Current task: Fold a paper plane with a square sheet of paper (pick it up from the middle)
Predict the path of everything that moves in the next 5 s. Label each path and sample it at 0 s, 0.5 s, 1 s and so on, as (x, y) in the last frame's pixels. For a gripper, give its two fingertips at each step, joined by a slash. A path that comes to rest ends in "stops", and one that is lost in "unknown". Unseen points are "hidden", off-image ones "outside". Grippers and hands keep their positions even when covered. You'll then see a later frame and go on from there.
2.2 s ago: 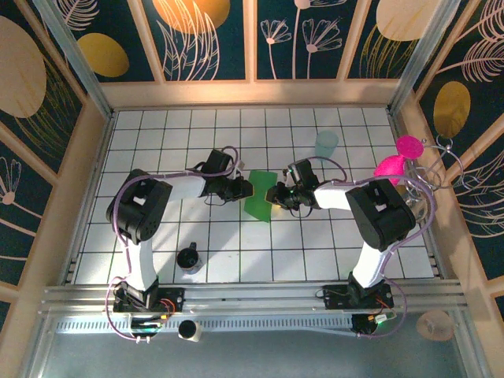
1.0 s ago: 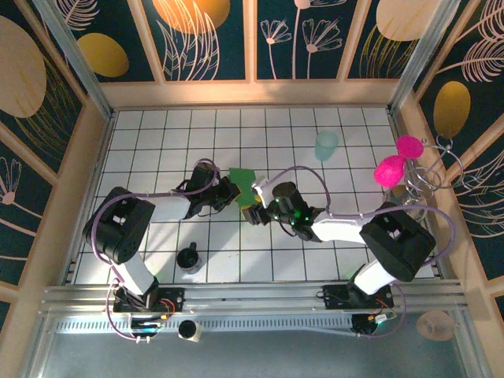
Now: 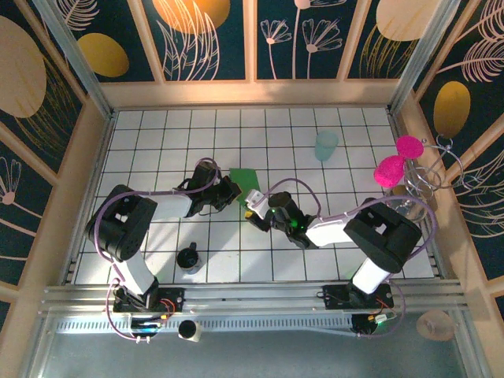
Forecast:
green folded paper: (247, 191) (247, 192) (244, 197) (244, 205) stops
robot's left gripper: (240, 192)/(240, 192) (239, 193)/(240, 193) (218, 182)/(225, 177) (247, 185)/(251, 183) (249, 190)/(253, 189) (250, 189)/(253, 189) (251, 189)/(254, 189) (248, 185)/(252, 184) (241, 188)/(244, 188) stops
robot's right gripper: (247, 211)/(253, 202) (247, 211)/(249, 208) (246, 219)/(246, 219) (248, 227)/(248, 227) (250, 221)/(250, 221) (256, 214)/(256, 213) stops

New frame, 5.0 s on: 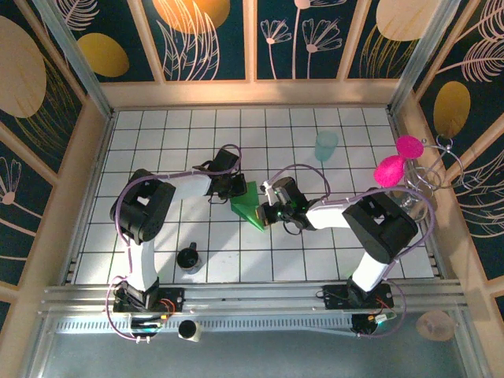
robot's left gripper: (242, 191)/(244, 190) (242, 191)/(244, 190) (242, 191)/(244, 190) (235, 185)/(240, 183) (243, 205)/(245, 204) (243, 206)/(245, 205) (241, 209)/(243, 208) stops
robot's right gripper: (258, 211)/(258, 211) (256, 211)/(257, 211) (256, 212)/(257, 212) (255, 211)/(256, 211) (255, 211)/(256, 211) (255, 211)/(255, 211) (255, 211)/(255, 211) (255, 211)/(255, 211) (255, 211)/(255, 211) (260, 196)/(267, 196) (254, 208)/(255, 208)

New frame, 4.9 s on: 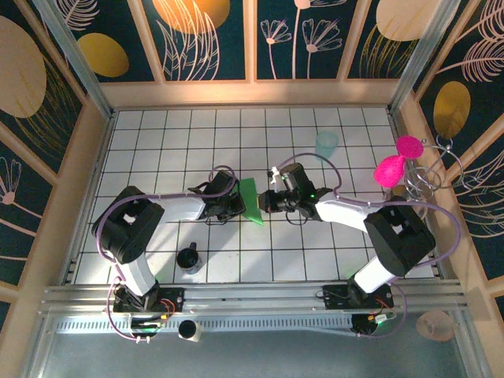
robot's right gripper: (257, 202)/(259, 202) (248, 214)/(249, 214) (249, 217)/(249, 217) (251, 218)/(251, 218) (251, 219)/(252, 219) (251, 218)/(251, 218) (252, 219)/(253, 219) (258, 223)/(259, 223) (269, 229)/(269, 229) (258, 216)/(258, 216) (258, 218)/(258, 218)

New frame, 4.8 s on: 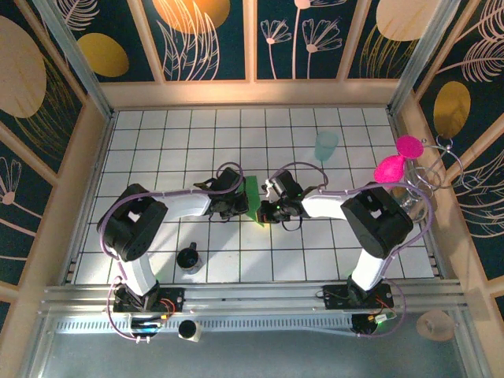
robot's left gripper: (244, 208)/(245, 208) (251, 209)/(252, 208) (249, 211)/(250, 211) (233, 200)/(235, 199) (218, 183)/(223, 182) (209, 194)/(225, 185) (219, 201)/(235, 189) (232, 205)/(240, 198) (231, 205)/(238, 198) (232, 205)/(239, 198) (237, 201)/(243, 195)
robot's right gripper: (258, 218)/(258, 218) (258, 218)/(258, 218) (258, 219)/(258, 219) (258, 217)/(258, 217) (257, 213)/(257, 213) (244, 187)/(246, 187) (248, 198)/(254, 199) (251, 196)/(256, 198) stops

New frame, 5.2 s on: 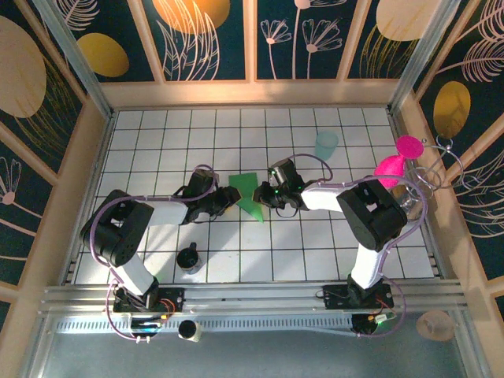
green folded paper: (247, 195) (247, 195) (248, 195) (248, 194) (248, 192) (240, 184) (238, 185) (237, 185) stops
robot's left gripper: (233, 203)/(240, 197) (236, 201)/(242, 195) (241, 201)/(246, 196) (240, 196)/(244, 192) (241, 194)/(242, 193) (233, 179)/(234, 178) (236, 183)/(237, 182) (236, 184)/(237, 182) (236, 184)/(238, 182) (232, 184)/(236, 180) (228, 188)/(238, 179)
robot's right gripper: (254, 198)/(256, 198) (255, 199)/(257, 200) (256, 199)/(258, 199) (256, 199)/(258, 199) (257, 192)/(262, 193) (264, 177)/(279, 174) (248, 199)/(256, 193) (245, 204)/(251, 199) (246, 203)/(252, 199) stops

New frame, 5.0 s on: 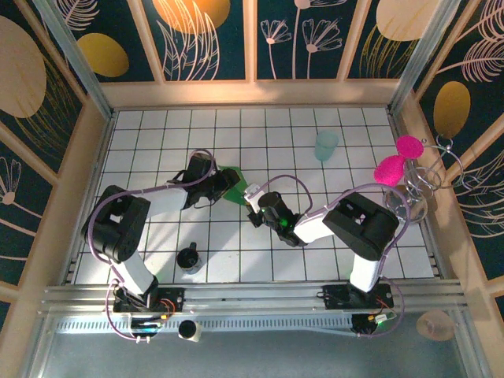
green folded paper: (234, 187) (234, 195) (237, 198) (237, 198) (237, 198) (237, 196) (235, 194) (235, 195) (235, 197) (237, 202) (244, 204)
robot's left gripper: (228, 188)/(238, 179) (221, 188)/(232, 179) (218, 192)/(228, 184) (229, 203)/(239, 192) (233, 197)/(241, 187) (235, 197)/(239, 192) (237, 194)/(238, 193) (237, 193)/(238, 192) (230, 194)/(237, 186) (220, 183)/(230, 175) (229, 198)/(238, 191)
robot's right gripper: (249, 201)/(249, 201) (248, 207)/(248, 207) (253, 210)/(253, 210) (252, 210)/(253, 210) (252, 210)/(252, 210) (251, 213)/(253, 211) (246, 213)/(252, 207) (249, 210)/(254, 206) (251, 209)/(251, 209) (256, 213)/(256, 213) (258, 212)/(258, 212)

